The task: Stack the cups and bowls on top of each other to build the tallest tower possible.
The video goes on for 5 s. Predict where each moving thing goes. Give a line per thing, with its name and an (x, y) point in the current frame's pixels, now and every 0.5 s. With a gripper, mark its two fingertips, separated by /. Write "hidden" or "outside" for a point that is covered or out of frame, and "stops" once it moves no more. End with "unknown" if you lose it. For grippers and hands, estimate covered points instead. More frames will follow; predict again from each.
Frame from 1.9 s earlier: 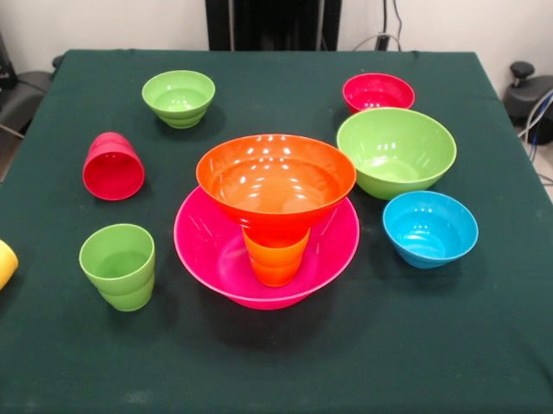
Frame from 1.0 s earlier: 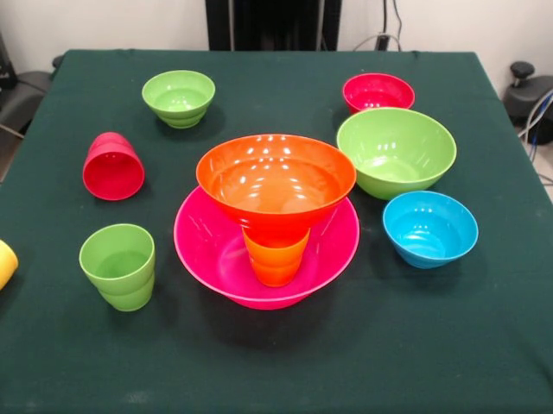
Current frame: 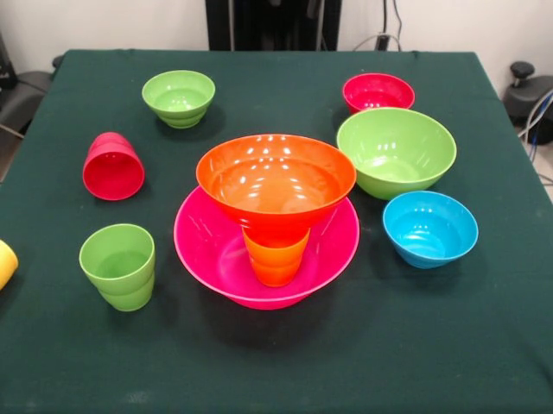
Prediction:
red robot gripper: (275, 4)/(311, 17) (301, 17)/(338, 29) (313, 22)/(350, 35) (322, 19)/(359, 33) (332, 16)/(367, 31) (329, 25)/(360, 41) (323, 32)/(354, 49) (325, 36)/(355, 54) (329, 39)/(359, 57) (333, 41)/(363, 60) (337, 45)/(366, 64)

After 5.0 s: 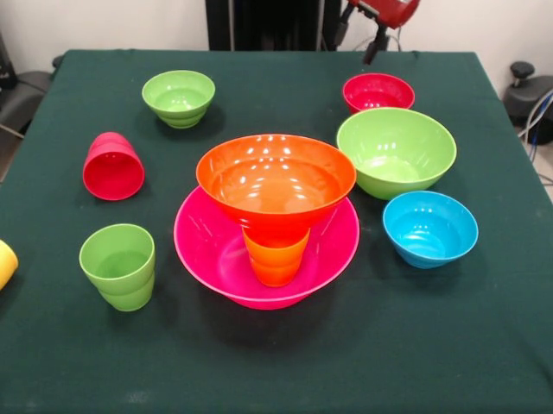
small red bowl: (378, 98) (378, 98) (378, 98) (378, 98) (378, 98) (378, 98) (381, 100) (391, 102) (397, 103) stops
red robot gripper: (337, 45)/(366, 64) (337, 52)/(366, 71) (337, 59)/(365, 79) (342, 66)/(371, 85) (359, 74)/(388, 94) (358, 89)/(388, 106) (362, 98)/(394, 113) (376, 99)/(409, 114) (383, 96)/(414, 112) (377, 94)/(408, 111) (361, 94)/(392, 110)

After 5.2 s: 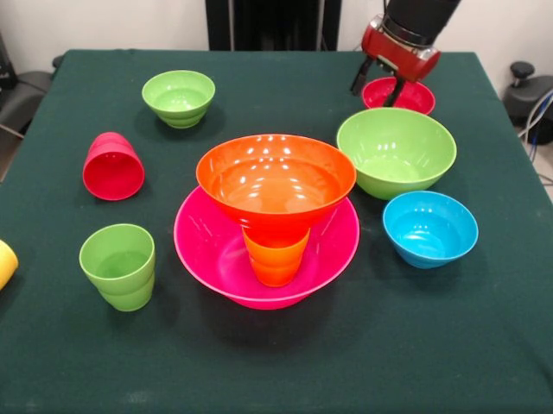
large green bowl: (397, 154) (397, 154) (397, 154) (397, 154) (397, 154) (397, 154) (397, 154) (397, 154) (397, 154) (383, 163) (378, 169)
small blue bowl: (430, 229) (430, 229) (430, 229) (430, 229) (430, 229) (430, 229) (430, 229) (430, 229) (430, 229) (432, 235) (435, 241)
red robot gripper: (354, 94)/(385, 110) (356, 89)/(387, 105) (364, 81)/(395, 98) (365, 76)/(396, 93) (367, 71)/(399, 88) (376, 71)/(408, 89) (393, 74)/(428, 92) (393, 72)/(429, 90) (402, 72)/(436, 89) (390, 118)/(425, 138) (395, 116)/(430, 137)

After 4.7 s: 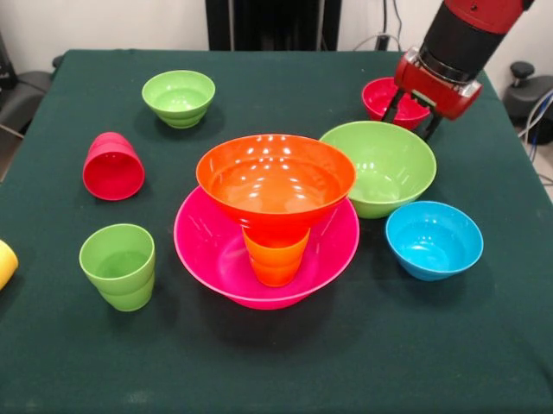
red robot gripper: (384, 126)/(420, 144) (402, 110)/(437, 132) (435, 100)/(474, 122) (451, 102)/(492, 123) (456, 107)/(499, 130) (447, 117)/(491, 141) (435, 128)/(477, 153) (412, 142)/(451, 167) (390, 154)/(426, 179) (376, 158)/(412, 184) (383, 154)/(420, 179)

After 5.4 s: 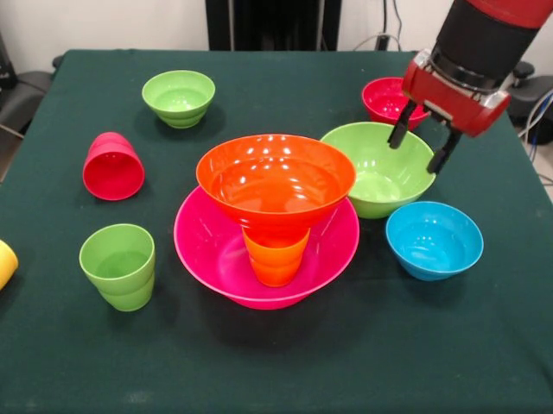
red robot gripper: (392, 148)/(432, 173) (404, 140)/(447, 163) (392, 141)/(433, 160) (388, 137)/(428, 152) (398, 129)/(440, 140) (414, 127)/(458, 137) (418, 120)/(462, 126) (418, 114)/(462, 118) (395, 115)/(438, 120) (373, 115)/(415, 121) (365, 118)/(405, 124)

